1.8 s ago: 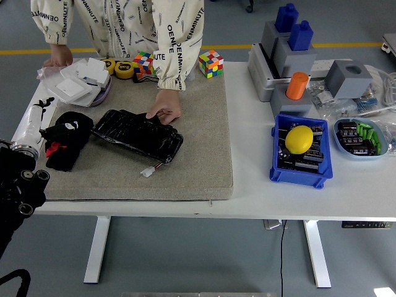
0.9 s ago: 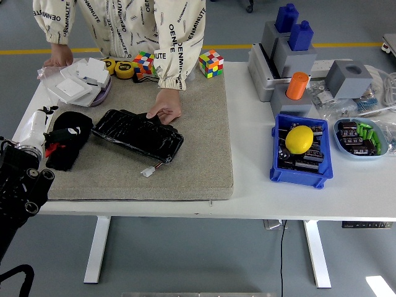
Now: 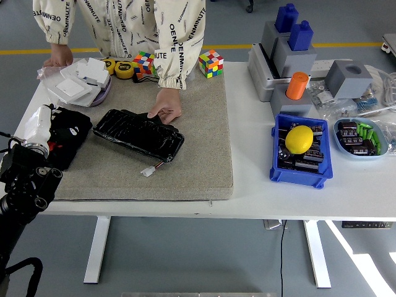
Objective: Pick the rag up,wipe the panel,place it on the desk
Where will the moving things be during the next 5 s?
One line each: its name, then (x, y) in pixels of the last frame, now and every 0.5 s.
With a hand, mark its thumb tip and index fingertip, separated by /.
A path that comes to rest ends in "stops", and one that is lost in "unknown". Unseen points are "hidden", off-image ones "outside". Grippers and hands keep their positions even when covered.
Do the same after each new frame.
black rag with red tag: (66, 138) (69, 112) (101, 115) (93, 116) (113, 121) (142, 134) (157, 141) (138, 134) (110, 126) (96, 122) (114, 126)
robot hand: (78, 130)/(63, 111) (80, 105)/(64, 82) (114, 111)/(104, 86) (107, 113)/(97, 88) (126, 119)/(118, 94) (157, 135)/(154, 108) (174, 141)/(173, 114) (153, 132)/(148, 105) (122, 120)/(113, 96) (108, 117)/(97, 93) (126, 121)/(116, 96)

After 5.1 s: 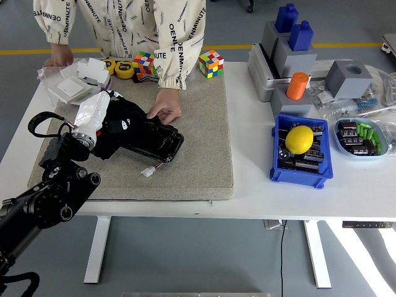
black rag with red tag: (119, 127) (148, 139) (160, 144) (137, 135) (105, 124) (97, 123) (118, 128) (149, 142) (163, 144) (149, 136) (117, 125)
robot hand: (131, 123)/(122, 97) (162, 138)/(158, 111) (175, 143)/(173, 116) (150, 131)/(144, 105) (117, 118)/(106, 94) (108, 116)/(96, 92) (130, 123)/(122, 98) (164, 140)/(161, 113) (178, 143)/(176, 116) (164, 134)/(160, 108) (130, 120)/(121, 95)

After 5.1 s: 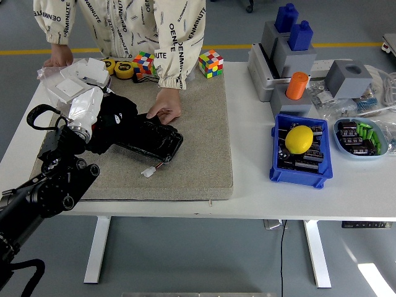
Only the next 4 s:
black rag with red tag: (110, 123) (75, 114) (58, 130) (62, 140) stops
robot hand: (123, 117)/(113, 92) (87, 106)/(72, 84) (69, 122)/(52, 101) (69, 115)/(50, 94) (58, 74)/(21, 53) (39, 78)/(17, 70) (15, 68)/(0, 66) (16, 62)/(2, 62) (16, 59)/(3, 59)
human hand on the left: (69, 66)/(52, 69) (69, 66)/(52, 69) (69, 66)/(52, 69) (69, 66)/(52, 69) (69, 66)/(53, 69) (37, 57)/(28, 69) (73, 85)/(62, 106) (74, 82)/(65, 102) (65, 78)/(66, 104)

